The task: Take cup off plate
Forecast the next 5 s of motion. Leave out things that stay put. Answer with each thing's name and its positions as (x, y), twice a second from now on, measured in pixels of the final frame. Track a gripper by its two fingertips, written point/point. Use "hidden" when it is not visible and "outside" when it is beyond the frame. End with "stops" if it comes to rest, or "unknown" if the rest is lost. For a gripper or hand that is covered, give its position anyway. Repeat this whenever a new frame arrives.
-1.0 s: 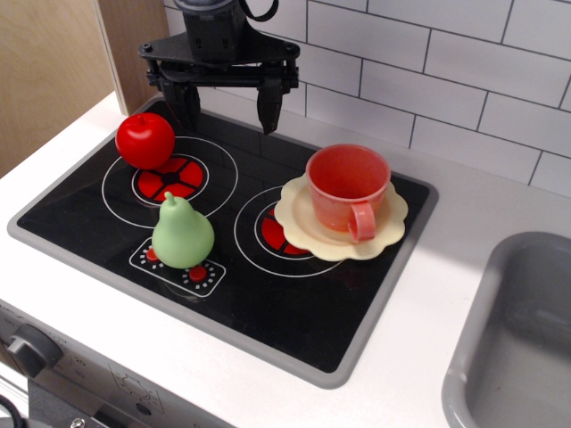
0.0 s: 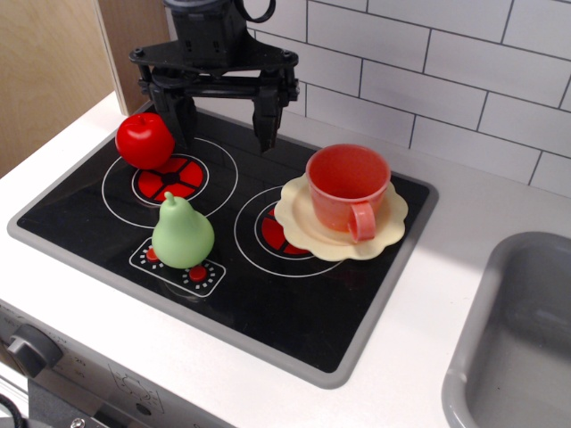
red plastic cup: (348, 188) (348, 188) (348, 188) (348, 188) (351, 184) (350, 169) (326, 146) (292, 131) (280, 132) stops
black robot gripper: (185, 147)/(266, 151) (226, 183)/(314, 189) (281, 224)/(376, 226) (322, 246)/(411, 245) (352, 244)/(398, 243) (355, 230)/(385, 229) (345, 202)/(371, 194) (330, 179)/(350, 169) (317, 180)/(335, 169) (300, 188)/(340, 163) (284, 192)/(340, 158)

